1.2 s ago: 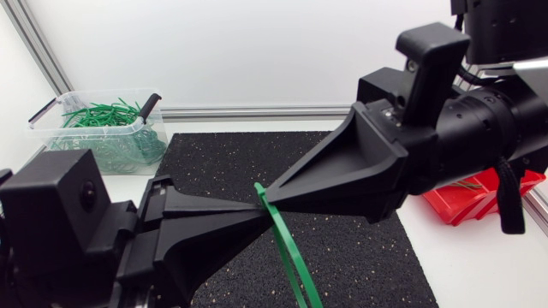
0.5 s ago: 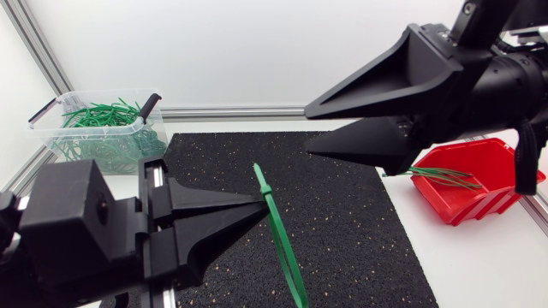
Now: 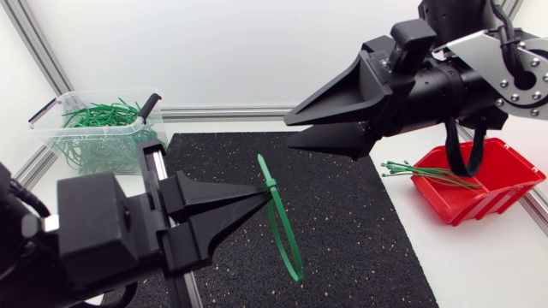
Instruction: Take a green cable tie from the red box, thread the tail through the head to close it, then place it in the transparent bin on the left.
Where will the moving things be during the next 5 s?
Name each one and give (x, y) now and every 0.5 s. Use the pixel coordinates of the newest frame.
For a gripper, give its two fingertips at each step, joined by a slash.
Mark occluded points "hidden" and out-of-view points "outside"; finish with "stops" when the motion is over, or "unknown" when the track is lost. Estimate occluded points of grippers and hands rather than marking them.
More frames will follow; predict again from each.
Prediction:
green cable tie: (282, 223) (276, 210) (275, 216) (274, 220) (277, 231) (201, 130) (93, 55) (98, 114) stops
robot's left gripper: (275, 195)/(276, 195) (270, 186)/(270, 186) (270, 193)/(270, 193) (268, 196)/(268, 196) (277, 219)/(277, 220) (196, 120)/(196, 120) (81, 48)/(81, 48) (90, 106)/(117, 105) (53, 112)/(100, 110) (41, 145)/(95, 145) (46, 172)/(100, 172)
robot's right gripper: (281, 120)/(283, 144) (265, 140)/(266, 155) (253, 152)/(256, 167) (247, 167)/(247, 168) (246, 163)/(246, 164) (263, 163)/(284, 167) (285, 161)/(313, 157) (321, 170)/(350, 161) (393, 171)/(430, 160) (417, 181)/(464, 171) (425, 186)/(474, 182)

